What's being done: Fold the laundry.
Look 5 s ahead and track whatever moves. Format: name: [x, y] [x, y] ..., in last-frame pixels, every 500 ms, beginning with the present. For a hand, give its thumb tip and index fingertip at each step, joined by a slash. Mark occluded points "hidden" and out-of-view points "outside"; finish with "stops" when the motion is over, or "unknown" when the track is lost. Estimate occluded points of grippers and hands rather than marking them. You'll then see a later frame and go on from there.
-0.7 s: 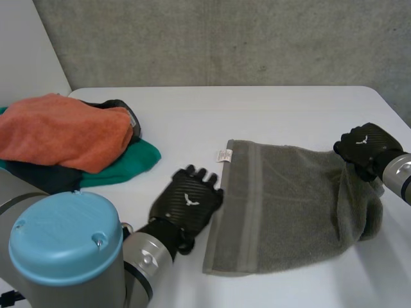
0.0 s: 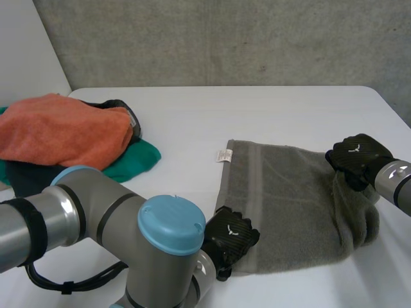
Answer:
grey towel: [289, 207] [271, 195] [253, 183] [238, 174] [237, 174] [242, 175] [247, 181] [245, 178] [250, 175] [275, 131] [284, 105]
left black-gloved robot hand: [226, 273]/[254, 243] [195, 238]/[216, 213] [164, 203]/[178, 184] [137, 171]/[145, 158] [124, 159]/[131, 148] [119, 165]/[125, 153] [122, 173]/[128, 161] [119, 170]/[126, 158] [128, 157]/[134, 146] [119, 76]/[126, 67] [148, 105]/[156, 67]
right black-gloved robot hand: [348, 181]/[333, 164] [322, 163]/[303, 134] [297, 145]/[274, 105] [280, 151]/[256, 102] [298, 186]/[283, 153] [319, 149]/[311, 120] [319, 180]/[306, 136] [308, 201]/[291, 173] [335, 160]/[323, 147] [355, 100]/[343, 85] [322, 69]/[309, 53]

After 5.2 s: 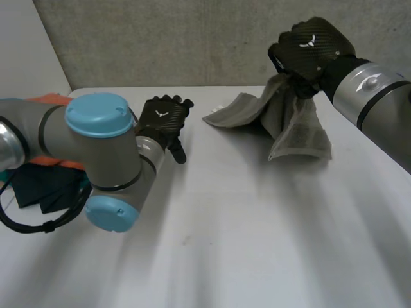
grey towel: [281, 117] [234, 142] [232, 168] [235, 126] [239, 69] [234, 144] [231, 143] [229, 142] [248, 166] [260, 183] [260, 192]
left black-gloved robot hand: [182, 161]/[191, 104] [187, 193]/[205, 157] [152, 168]/[164, 148] [130, 153]/[139, 142] outside [140, 157]/[146, 144] [134, 142]/[139, 132] [130, 139]/[136, 128] [140, 152]/[148, 140] [145, 169]/[155, 156] [146, 190]/[157, 176]
right black-gloved robot hand: [295, 88]/[281, 73] [258, 44]/[241, 23] [295, 118]/[282, 104] [317, 163]/[306, 153] outside [308, 178]/[290, 141] [315, 189]/[313, 153] [312, 160]/[306, 150] [358, 164]/[347, 154] [387, 173]/[373, 163] [392, 187]/[378, 177]

